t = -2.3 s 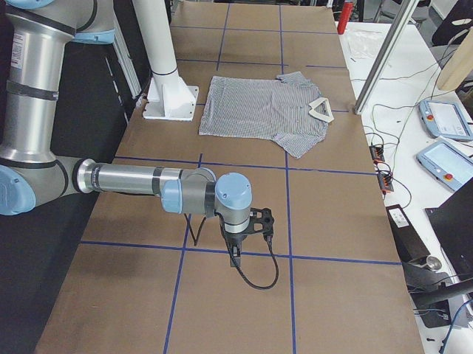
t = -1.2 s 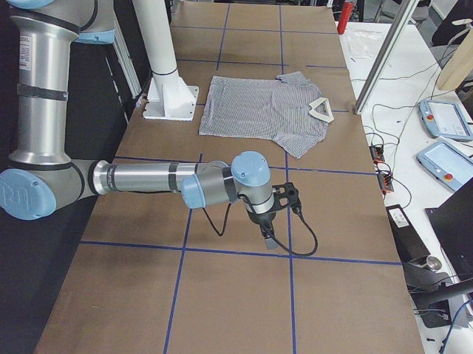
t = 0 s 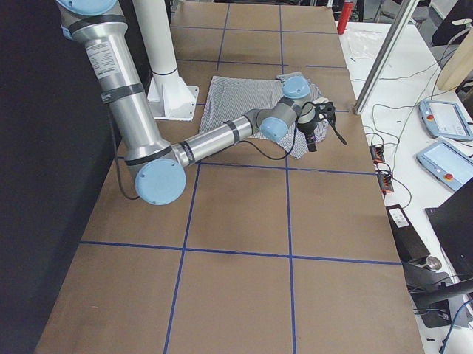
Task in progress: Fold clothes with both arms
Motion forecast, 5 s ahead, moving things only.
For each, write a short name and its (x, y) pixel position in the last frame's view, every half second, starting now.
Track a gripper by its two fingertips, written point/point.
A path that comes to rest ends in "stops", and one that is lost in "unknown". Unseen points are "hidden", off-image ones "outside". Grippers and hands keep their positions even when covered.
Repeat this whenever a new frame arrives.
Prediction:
robot's left gripper: outside outside outside outside outside outside outside outside outside outside (298, 9)/(291, 14)
robot's right gripper: (313, 131)/(315, 147) (307, 132)/(308, 144) (301, 143)/(303, 154) (300, 149)/(301, 160) (298, 148)/(299, 159) (299, 151)/(299, 153) (299, 145)/(299, 145) (302, 124)/(302, 124) (302, 117)/(302, 117) (306, 107)/(306, 114) (308, 108)/(311, 122)

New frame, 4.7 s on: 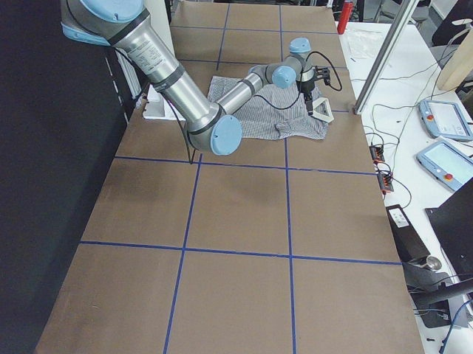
robot's left gripper: outside/(289, 0) (299, 19)/(294, 23) (298, 44)/(299, 48) (299, 63)/(300, 67) (300, 69)/(300, 73) (302, 71)/(302, 74) (302, 71)/(302, 74) (301, 72)/(301, 75) (301, 74)/(301, 74) stops
robot's right gripper: (308, 103)/(310, 115) (307, 115)/(311, 130) (307, 125)/(312, 140) (307, 126)/(312, 141) (307, 127)/(312, 142) stops

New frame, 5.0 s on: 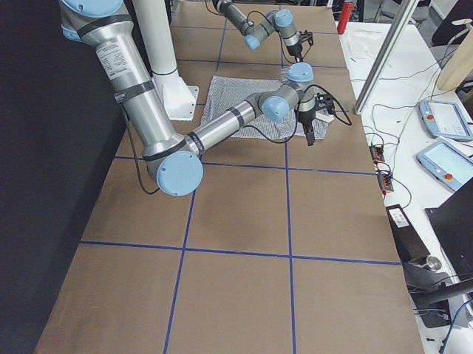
robot's left gripper: (304, 74)/(304, 74) (302, 84)/(302, 85) (301, 84)/(301, 88) (288, 68)/(287, 76) (266, 66)/(262, 72) (241, 68)/(238, 74) (226, 74)/(225, 78) (217, 73)/(216, 76) (215, 74)/(215, 77) (216, 77)/(215, 81) (216, 78)/(215, 81)
robot's right gripper: (306, 130)/(311, 145) (306, 130)/(310, 145) (304, 130)/(309, 145) (289, 117)/(289, 133) (248, 106)/(244, 121) (222, 106)/(217, 119) (219, 107)/(214, 120) stops

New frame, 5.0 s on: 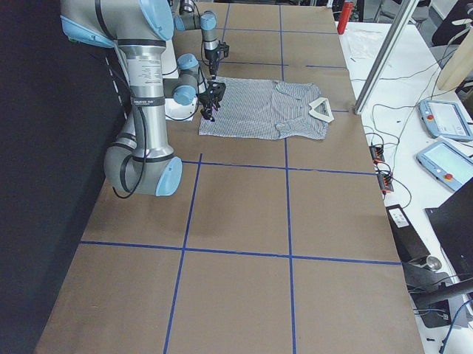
striped polo shirt: (265, 109) (265, 109) (265, 109) (265, 109) (265, 109) (265, 109) (265, 109) (265, 109) (261, 106) stops
robot's left gripper: (216, 78)/(215, 81) (215, 80)/(215, 80) (215, 79)/(215, 79) (215, 80)/(215, 80) (215, 80)/(215, 80) (215, 80)/(215, 80) (215, 80)/(215, 80) (215, 80)/(215, 80) (212, 74)/(212, 74) (209, 48)/(209, 48) (225, 41)/(225, 42)
robot's right gripper: (219, 108)/(214, 121) (218, 108)/(213, 121) (216, 109)/(211, 121) (209, 118)/(205, 126) (207, 125)/(202, 132) (205, 127)/(201, 134) (205, 128)/(200, 135) (204, 131)/(204, 131) (207, 121)/(207, 122) (201, 97)/(201, 98) (212, 90)/(212, 91)

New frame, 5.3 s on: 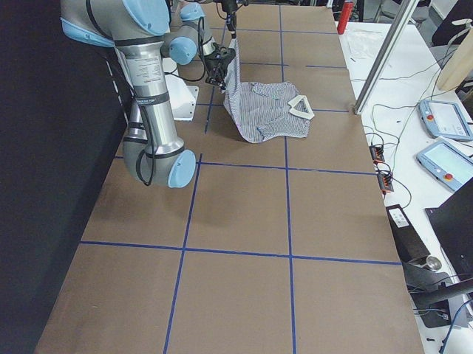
striped polo shirt: (265, 105) (272, 107) (276, 109) stops
robot's left gripper: (238, 40)/(238, 40) (261, 43)/(261, 43) (280, 55)/(280, 55) (291, 69)/(291, 69) (293, 73)/(293, 73) (287, 65)/(286, 69) (267, 62)/(265, 68) (255, 74)/(255, 78) (252, 79)/(252, 83) (250, 81)/(250, 84) (249, 84)/(249, 84)
robot's right gripper: (230, 90)/(229, 90) (263, 92)/(263, 93) (295, 106)/(295, 107) (310, 121)/(310, 122) (306, 128)/(306, 128) (304, 118)/(301, 128) (298, 113)/(296, 127) stops

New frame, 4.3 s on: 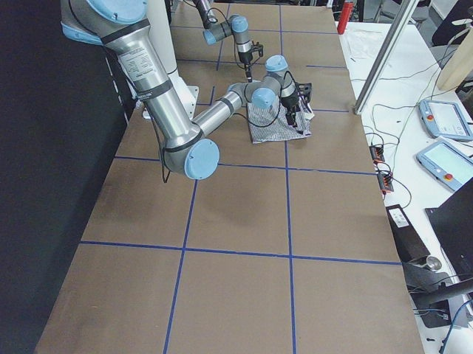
striped polo shirt: (279, 112) (278, 111) (278, 109) (284, 103) (295, 93) (300, 89) stops
robot's left gripper: (251, 81)/(251, 84) (249, 83)/(249, 84) (253, 81)/(253, 81) (274, 68)/(274, 69) (302, 62)/(302, 62) (322, 60)/(322, 61) (318, 52)/(315, 60) stops
robot's right gripper: (298, 112)/(296, 127) (298, 112)/(295, 127) (298, 112)/(296, 127) (298, 113)/(296, 127) (298, 113)/(295, 127) (298, 112)/(295, 126) (303, 104)/(299, 118) (306, 100)/(302, 108) stops

